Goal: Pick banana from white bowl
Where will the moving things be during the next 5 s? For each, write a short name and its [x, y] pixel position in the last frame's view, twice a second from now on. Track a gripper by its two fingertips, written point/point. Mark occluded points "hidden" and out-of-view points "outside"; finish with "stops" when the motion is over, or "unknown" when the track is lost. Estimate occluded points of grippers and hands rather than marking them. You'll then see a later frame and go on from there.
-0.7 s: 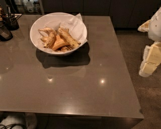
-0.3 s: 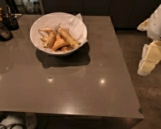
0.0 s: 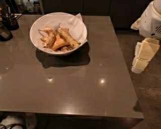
robot gripper: [136, 71]/[132, 27] [129, 70]/[122, 27] [121, 66]/[116, 24] [112, 59]/[111, 20] [100, 52]/[104, 17] [89, 45]/[97, 14] [81, 43]/[90, 14] [73, 41]/[83, 16] [71, 40]/[80, 22] [68, 39]/[78, 25] [66, 39]/[76, 25]

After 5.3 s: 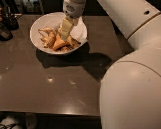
brown-spotted banana: [68, 38] [68, 38] [68, 38] [68, 38] [68, 38] [67, 36] [68, 32] [69, 28] [67, 27] [63, 27] [55, 29]
robot gripper: [64, 40]/[75, 25] [62, 40]/[74, 27] [62, 41]/[72, 29] [63, 41]/[71, 31] [63, 41]/[70, 33] [63, 40]/[68, 32] [64, 37]/[69, 29] [64, 34]/[70, 26] [63, 33]/[69, 25] [59, 33]/[65, 25] [52, 36]/[57, 27]

